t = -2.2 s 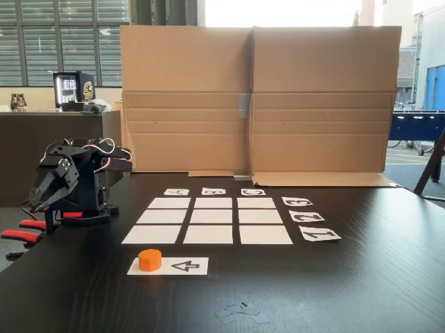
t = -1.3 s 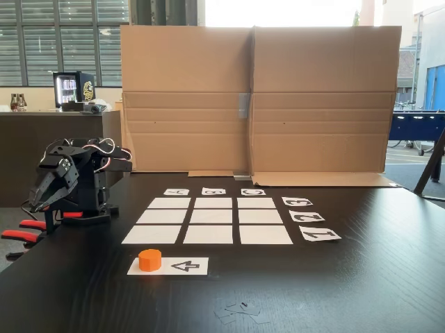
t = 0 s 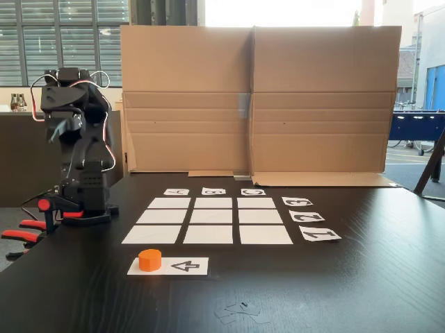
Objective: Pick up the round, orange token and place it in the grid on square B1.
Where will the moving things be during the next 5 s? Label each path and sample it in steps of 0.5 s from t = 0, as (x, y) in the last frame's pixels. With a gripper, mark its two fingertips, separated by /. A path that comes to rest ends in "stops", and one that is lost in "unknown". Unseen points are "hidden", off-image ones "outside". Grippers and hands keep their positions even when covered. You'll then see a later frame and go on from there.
round orange token: (149, 260) (149, 260) (149, 260) (149, 260) (149, 260) (149, 260) (147, 260) (142, 236) (140, 173) (168, 181) (185, 198)
black robot gripper: (51, 144)/(49, 140) (81, 181)/(82, 181) (110, 213)/(117, 211) (128, 233)/(140, 231) (142, 247)/(157, 248) (148, 253)/(164, 258) (146, 256)/(159, 265) (141, 233)/(151, 241) (136, 171)/(151, 173) (161, 181)/(179, 182) (178, 198)/(196, 200)

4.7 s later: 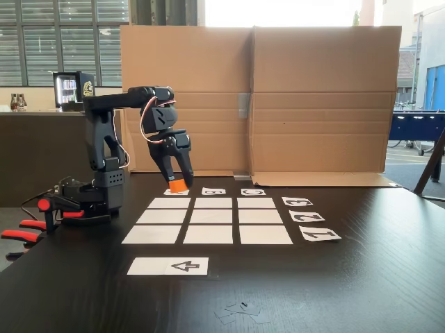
round orange token: (179, 185) (190, 208) (201, 222) (207, 227) stops
black robot gripper: (171, 185)/(190, 186) (182, 207)/(201, 210) (194, 221)/(211, 226) (201, 225)/(218, 230) (191, 232)/(232, 229) (138, 223)/(156, 176) (38, 202)/(31, 189) (32, 207)/(28, 200) stops

